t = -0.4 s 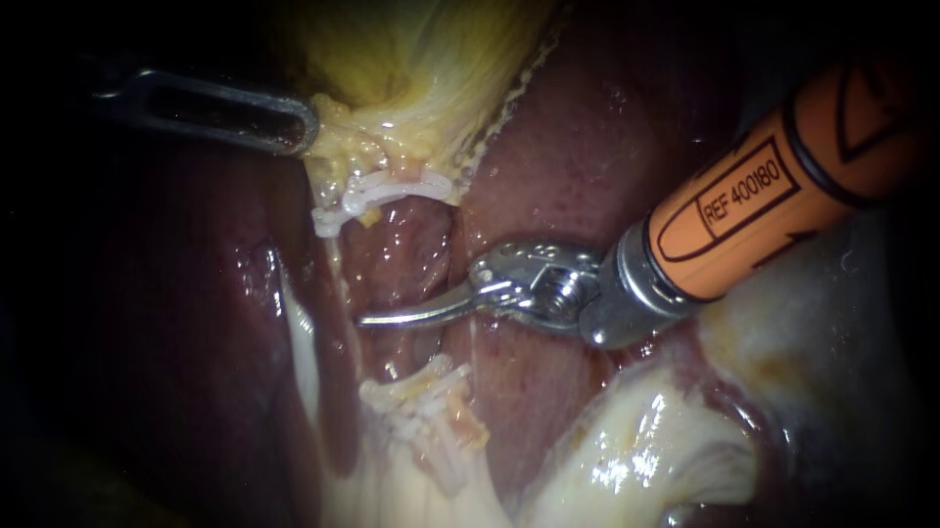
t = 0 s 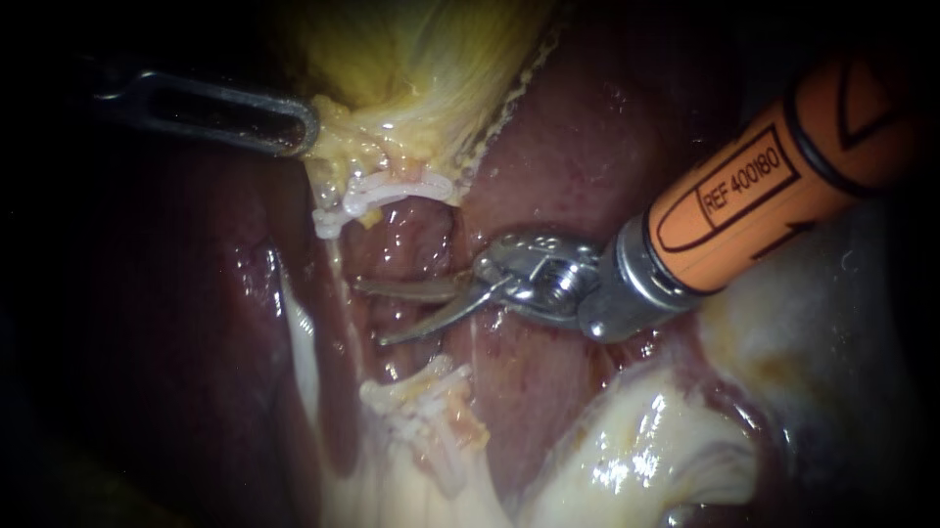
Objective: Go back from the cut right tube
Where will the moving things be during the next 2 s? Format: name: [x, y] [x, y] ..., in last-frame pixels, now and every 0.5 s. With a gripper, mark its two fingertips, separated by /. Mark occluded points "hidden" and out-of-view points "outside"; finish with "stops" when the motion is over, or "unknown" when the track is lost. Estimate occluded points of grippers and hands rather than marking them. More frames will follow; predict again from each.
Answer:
left gripper: [317, 123]/[314, 136] [319, 126]/[316, 138] [319, 129]/[316, 141] [332, 144]/[328, 156] [372, 180]/[367, 192]
right gripper: [354, 285]/[379, 342] [405, 263]/[430, 326] [546, 280]/[552, 368] [573, 269]/[572, 358] [577, 264]/[576, 353]

